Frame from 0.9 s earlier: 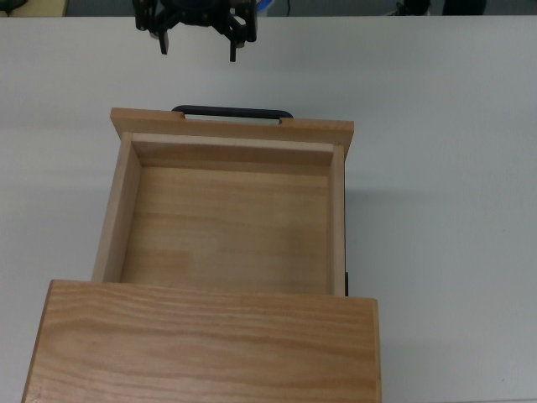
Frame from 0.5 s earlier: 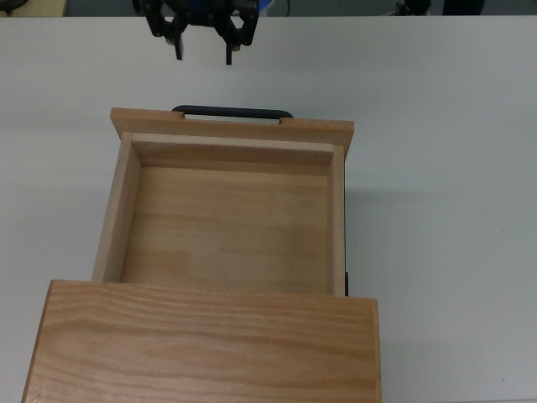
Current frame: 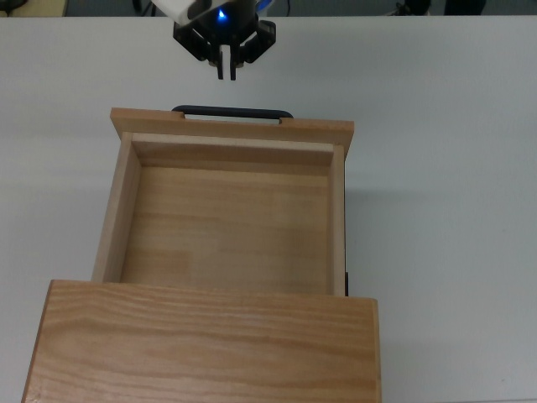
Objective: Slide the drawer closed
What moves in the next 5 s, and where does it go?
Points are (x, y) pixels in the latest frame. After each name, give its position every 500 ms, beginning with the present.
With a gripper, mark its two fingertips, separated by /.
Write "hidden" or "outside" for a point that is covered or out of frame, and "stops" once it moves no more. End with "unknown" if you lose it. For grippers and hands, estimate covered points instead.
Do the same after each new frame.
wooden drawer with black handle: (227, 212) (227, 215) (225, 236) (220, 284) (214, 338) (210, 374) (208, 387) stops
gripper: (222, 77)/(234, 77) (239, 117)/(240, 117) (237, 145)/(238, 145) (223, 200)/(224, 200) (220, 262)/(221, 262) (212, 300)/(213, 300) (207, 308)/(208, 308) (198, 286)/(198, 286) (194, 185)/(194, 185) (191, 65)/(206, 67) (177, 30)/(226, 34)

